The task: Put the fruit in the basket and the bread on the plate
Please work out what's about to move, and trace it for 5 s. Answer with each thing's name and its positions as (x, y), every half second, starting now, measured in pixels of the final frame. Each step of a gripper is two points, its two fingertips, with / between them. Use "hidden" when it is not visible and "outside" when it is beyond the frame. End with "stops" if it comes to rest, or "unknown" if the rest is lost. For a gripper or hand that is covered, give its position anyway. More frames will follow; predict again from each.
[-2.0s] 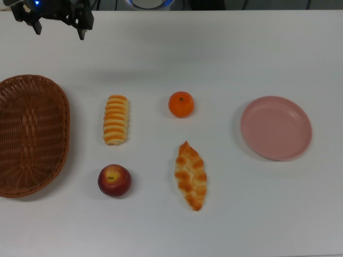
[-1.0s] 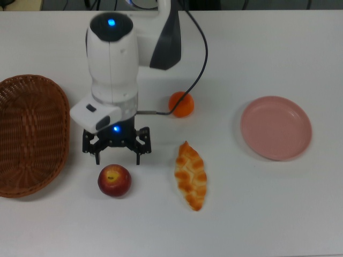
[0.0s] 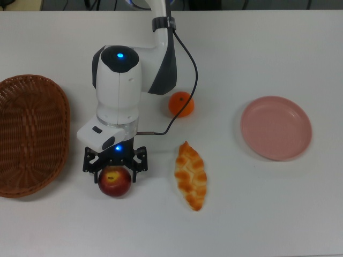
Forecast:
red apple: (115, 180) (115, 183) (87, 180) (28, 134) (27, 138) (30, 133) stops
ridged bread roll: hidden hidden (116, 120) (116, 120) (116, 120) (116, 120) (116, 120) (114, 120) (123, 121) (177, 117) (255, 118)
gripper: (98, 181)/(132, 181) (100, 186)/(131, 185) (67, 179)/(101, 184) (11, 131)/(43, 141) (10, 135)/(41, 143) (14, 123)/(51, 132) (105, 123)/(138, 123) (106, 127)/(127, 126) (114, 127)/(121, 127) (177, 123)/(184, 122) (285, 125)/(289, 122)

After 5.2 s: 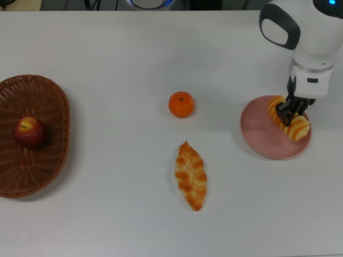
orange: (181, 104) (181, 104) (180, 105) (175, 105) (169, 107) (143, 111) (55, 121) (0, 133) (3, 143) stops
gripper: (287, 124)/(297, 118) (266, 119)/(294, 109) (194, 84)/(221, 81) (166, 109)/(191, 105) (166, 110)/(186, 105) (139, 119)/(163, 117) (32, 116)/(63, 124) outside/(5, 140) outside/(9, 141) (39, 150)/(76, 157) (143, 161)/(178, 160)

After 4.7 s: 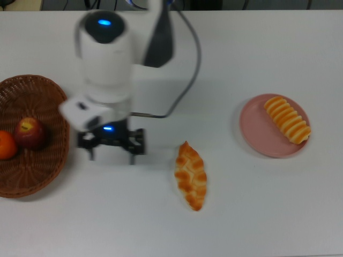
pointed braided bread: (191, 176) (191, 176) (191, 176) (190, 176) (178, 180) (141, 182) (169, 170) (249, 137) (260, 116) (258, 114) (258, 114)
gripper: (96, 159)/(133, 163) (161, 161)/(194, 159) (170, 160)/(201, 156) (176, 162)/(197, 159) (178, 164)/(185, 164) (121, 160)/(129, 161) (168, 156)/(176, 156) (244, 117)/(250, 116) (254, 100)/(259, 98) (239, 83)/(260, 79) (165, 45)/(202, 47)

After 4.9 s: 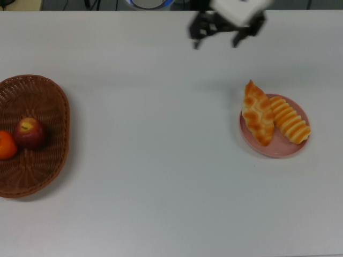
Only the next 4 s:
gripper: (192, 46)/(228, 45) (84, 48)/(122, 50) (75, 45)/(113, 47) (74, 44)/(113, 47) (67, 39)/(106, 43) stops

